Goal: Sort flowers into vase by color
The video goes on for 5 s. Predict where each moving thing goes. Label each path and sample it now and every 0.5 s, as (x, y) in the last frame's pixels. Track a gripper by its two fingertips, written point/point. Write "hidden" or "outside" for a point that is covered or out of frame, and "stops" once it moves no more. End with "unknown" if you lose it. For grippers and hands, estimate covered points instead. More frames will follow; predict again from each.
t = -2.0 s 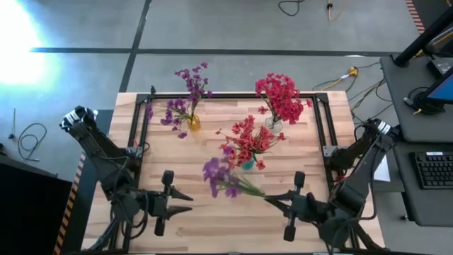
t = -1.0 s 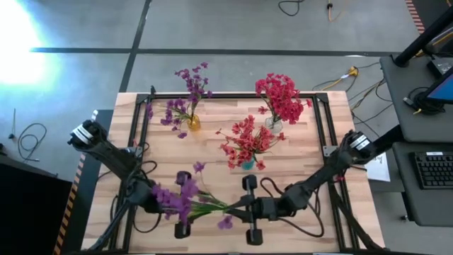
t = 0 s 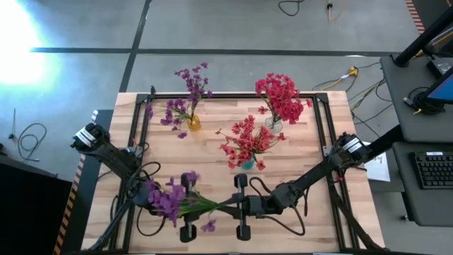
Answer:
purple flower bunch: (183, 203) (187, 203) (187, 206) (190, 209) (195, 206) (198, 202) (199, 192) (196, 169) (186, 143) (180, 112) (180, 106)
robot's left gripper: (216, 206)/(216, 209) (218, 204)/(218, 205) (217, 204)/(217, 204) (212, 198)/(212, 198) (213, 196)/(213, 196) (214, 189)/(214, 189) (213, 184)/(214, 185) (187, 167)/(190, 173) (173, 153)/(175, 158) (163, 139)/(165, 144) (162, 144)/(163, 150)
robot's right gripper: (214, 206)/(214, 206) (213, 205)/(213, 205) (213, 206)/(214, 197) (218, 209)/(221, 193) (209, 206)/(212, 187) (205, 201)/(206, 186) (204, 191)/(204, 188) (199, 176)/(199, 175) (188, 150)/(188, 150) (177, 119)/(178, 119) (185, 113)/(185, 113)

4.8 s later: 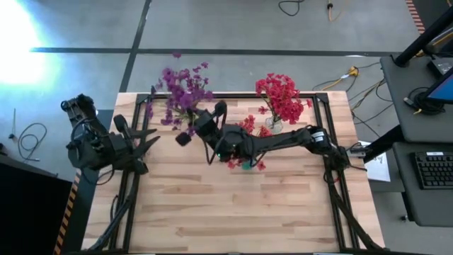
purple flower bunch: (182, 94) (177, 123) (172, 152) (171, 157) (171, 157) (171, 156) (167, 152) (154, 144) (163, 123) (175, 103) (185, 93)
robot's left gripper: (157, 131)/(160, 136) (169, 155)/(169, 165) (178, 151)/(180, 168) (185, 154)/(186, 169) (188, 153)/(188, 164) (191, 156)/(191, 159) (190, 154)/(190, 154) (178, 143)/(178, 143) (177, 121)/(177, 121) (187, 99)/(187, 99) (199, 95)/(199, 95)
robot's right gripper: (186, 104)/(186, 104) (183, 147)/(183, 147) (184, 163)/(184, 163) (184, 163)/(184, 162) (183, 159)/(184, 159) (184, 160)/(184, 159) (184, 165)/(185, 155) (191, 166)/(193, 147) (206, 158)/(208, 138) (226, 166)/(226, 145) (232, 169)/(231, 148)

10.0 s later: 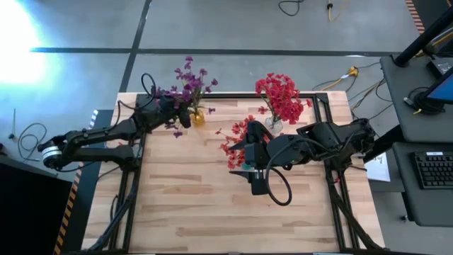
purple flower bunch: (181, 98) (185, 94) (186, 92) (188, 93) (189, 93) (190, 94) (191, 95) (191, 97) (191, 99) stops
robot's left gripper: (193, 98)/(193, 98) (193, 97)/(193, 97) (193, 99)/(193, 99) (196, 100)/(196, 100) (195, 100)/(195, 100) (197, 101)/(197, 101) (199, 103)/(199, 103) (197, 102)/(197, 103) (196, 102)/(199, 105) stops

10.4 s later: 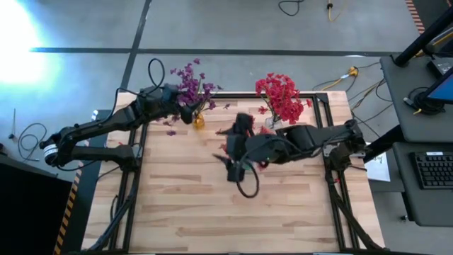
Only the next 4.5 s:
robot's left gripper: (192, 93)/(201, 101) (193, 91)/(200, 104) (193, 92)/(202, 103) (194, 93)/(202, 103) (195, 90)/(202, 103) (198, 92)/(206, 103) (203, 93)/(211, 103) stops
robot's right gripper: (215, 156)/(218, 137) (206, 113)/(210, 96) (214, 107)/(215, 91) (219, 114)/(217, 97) (199, 106)/(200, 90) (201, 115)/(201, 101) (199, 145)/(198, 132) (199, 147)/(200, 134) (199, 130)/(202, 118) (190, 125)/(193, 112)

